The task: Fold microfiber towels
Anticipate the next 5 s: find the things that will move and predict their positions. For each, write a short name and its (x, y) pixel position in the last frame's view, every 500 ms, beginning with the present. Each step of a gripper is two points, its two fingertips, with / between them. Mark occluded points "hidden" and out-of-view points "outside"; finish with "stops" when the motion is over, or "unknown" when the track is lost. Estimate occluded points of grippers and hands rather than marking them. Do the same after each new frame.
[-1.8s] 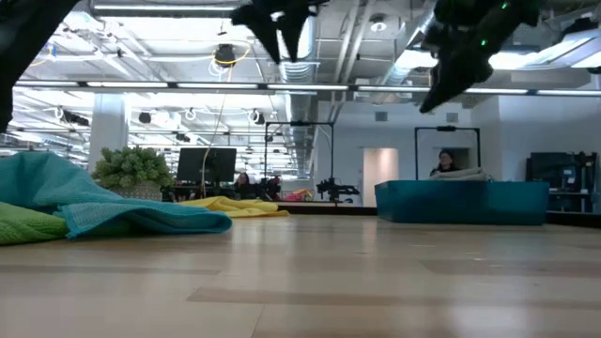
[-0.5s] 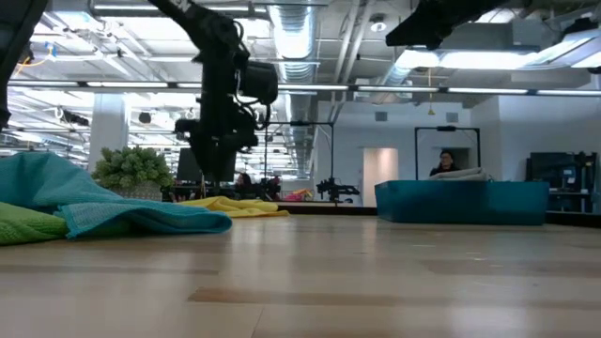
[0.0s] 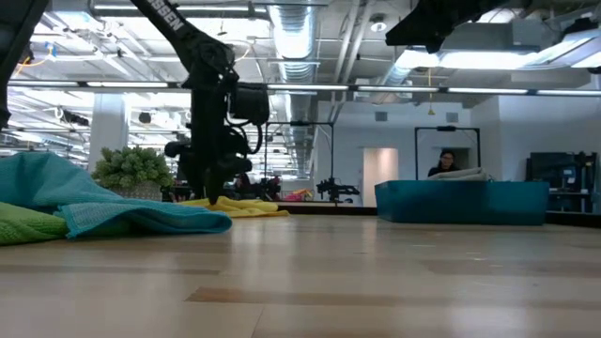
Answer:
yellow microfiber towel: (225, 207) (225, 207) (225, 207) (225, 207) (225, 207) (225, 207) (225, 207) (225, 208) (224, 206) (217, 181) (232, 167)
robot's left gripper: (199, 201)/(210, 206) (194, 204)/(206, 211) (197, 209)/(197, 209) (198, 200)/(198, 200) (197, 200)/(199, 201) (197, 198)/(208, 203) (189, 201)/(198, 207) (195, 209)/(195, 209) (202, 191)/(202, 191) (220, 115)/(220, 115) (234, 78)/(234, 78)
robot's right gripper: (385, 37)/(385, 43) (385, 38)/(385, 43) (384, 37)/(385, 43) (385, 37)/(385, 43) (385, 37)/(385, 43) (385, 37)/(385, 43) (385, 37)/(385, 43) (385, 37)/(385, 43) (385, 37)/(385, 43) (384, 37)/(385, 43) (356, 55)/(357, 60)

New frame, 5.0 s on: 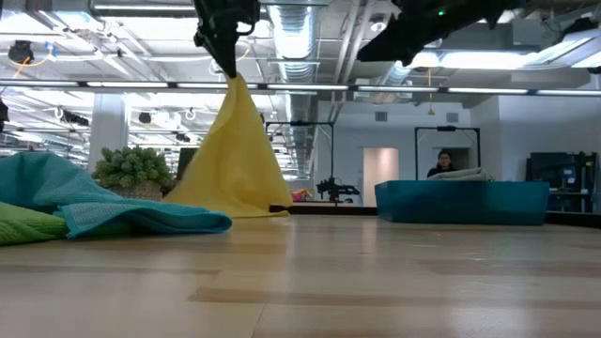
yellow microfiber towel: (232, 167) (223, 159) (216, 152) (220, 150) (225, 149) (236, 131) (241, 107) (236, 96) (237, 97) (232, 101) (238, 101)
robot's left gripper: (234, 78)/(234, 78) (238, 63)/(238, 63) (186, 53)/(186, 53) (208, 19)/(208, 19) (217, 25)/(217, 25) (234, 24)/(234, 24) outside outside outside outside outside
robot's right gripper: (356, 55)/(357, 60) (317, 61)/(316, 67) (287, 73)/(285, 76) (270, 58)/(268, 61) (258, 28)/(256, 31) (260, 32)/(258, 37) (265, 42)/(264, 48) (239, 65)/(242, 70) (232, 81)/(234, 85) (233, 85)/(233, 85) (257, 76)/(257, 76)

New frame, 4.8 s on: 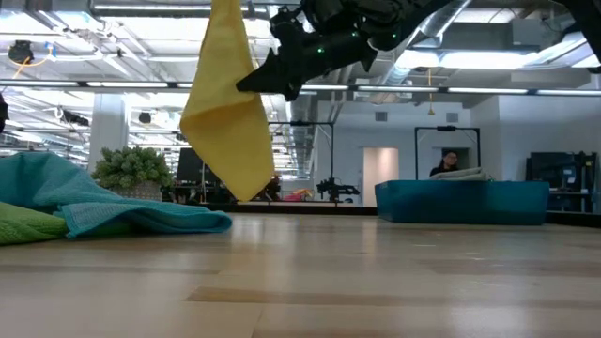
yellow microfiber towel: (228, 104) (253, 97) (277, 89) (306, 89) (332, 90) (369, 99) (407, 107) (432, 113) (410, 108) (390, 106) (392, 108)
robot's left gripper: outside outside outside outside outside outside (257, 9)/(257, 7) outside outside outside (401, 31)/(408, 27)
robot's right gripper: (239, 86)/(239, 86) (294, 65)/(294, 65) (339, 43)/(339, 43) (377, 11)/(377, 11) (416, 3)/(416, 3) (438, 21)/(438, 21) (432, 19)/(432, 19) outside outside outside outside

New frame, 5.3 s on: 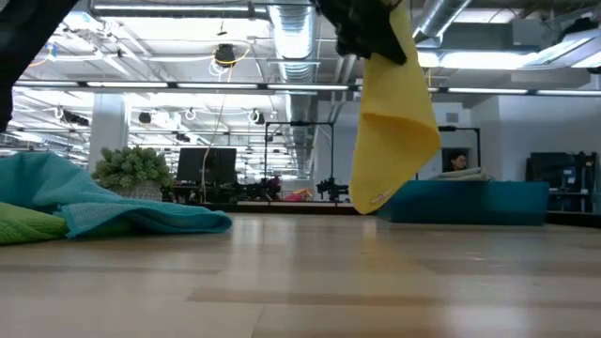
yellow microfiber towel: (393, 110) (398, 112) (398, 112) (382, 117) (360, 126) (321, 129) (310, 126) (302, 133) (297, 124) (309, 121) (350, 117)
robot's left gripper: (399, 69)/(404, 66) (387, 103)/(390, 101) (390, 102)/(390, 102) (351, 93)/(351, 93) (305, 62)/(305, 62) (269, 68)/(269, 68) (252, 56)/(252, 56) (248, 41)/(248, 41) (238, 13)/(238, 13) outside outside
robot's right gripper: outside outside outside outside (392, 16)/(391, 16) (358, 50)/(358, 50) (372, 61)/(372, 61) (373, 77)/(373, 77) (384, 72)/(383, 72) (391, 39)/(391, 39) (447, 39)/(447, 40)

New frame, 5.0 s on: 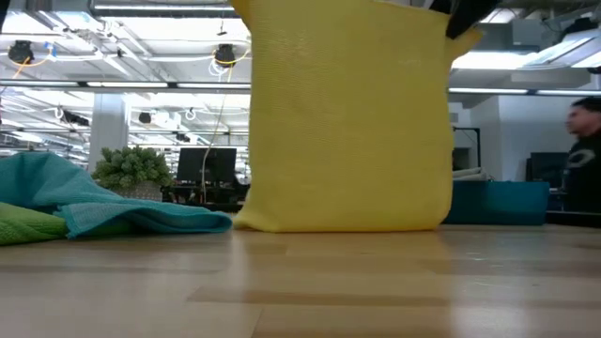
yellow microfiber towel: (350, 117) (366, 108) (349, 116) (316, 100) (331, 122) (364, 130) (383, 145) (396, 160) (389, 179) (379, 198) (377, 217)
robot's left gripper: outside outside (245, 15)/(245, 15) outside (250, 13)/(250, 13) outside outside outside (233, 61)/(233, 61) (230, 116)/(230, 116) (204, 180)/(204, 180)
robot's right gripper: (447, 39)/(447, 40) (483, 16)/(482, 17) (415, 40)/(415, 40) (401, 21)/(400, 21) (415, 35)/(415, 35) (496, 7)/(495, 7) (560, 23)/(559, 24) outside (547, 109)/(546, 110) (515, 158)/(514, 158) (485, 181)/(485, 181)

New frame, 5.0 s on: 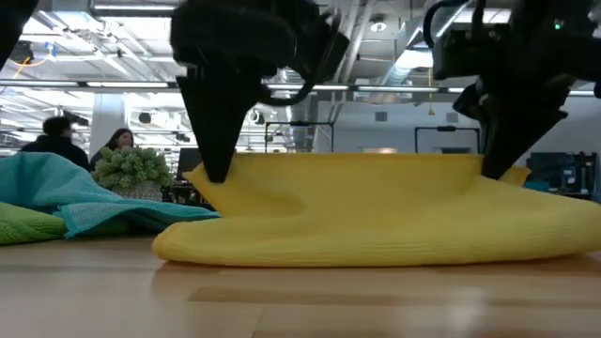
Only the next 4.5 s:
yellow microfiber towel: (377, 217) (375, 223) (373, 232) stops
robot's left gripper: (204, 180)/(204, 180) (197, 195)/(197, 195) (202, 193)/(201, 197) (215, 144)/(214, 147) (237, 64)/(241, 61) (227, 54)/(230, 50) (222, 53)/(225, 48) (221, 53)/(224, 47) (218, 51)/(221, 45) (210, 44)/(212, 38)
robot's right gripper: (485, 181)/(485, 181) (473, 186)/(470, 186) (487, 189)/(474, 188) (522, 163)/(491, 164) outside/(566, 118) outside/(554, 207) outside/(525, 199) (594, 274)/(521, 235) (548, 232)/(543, 229) (500, 175)/(498, 175)

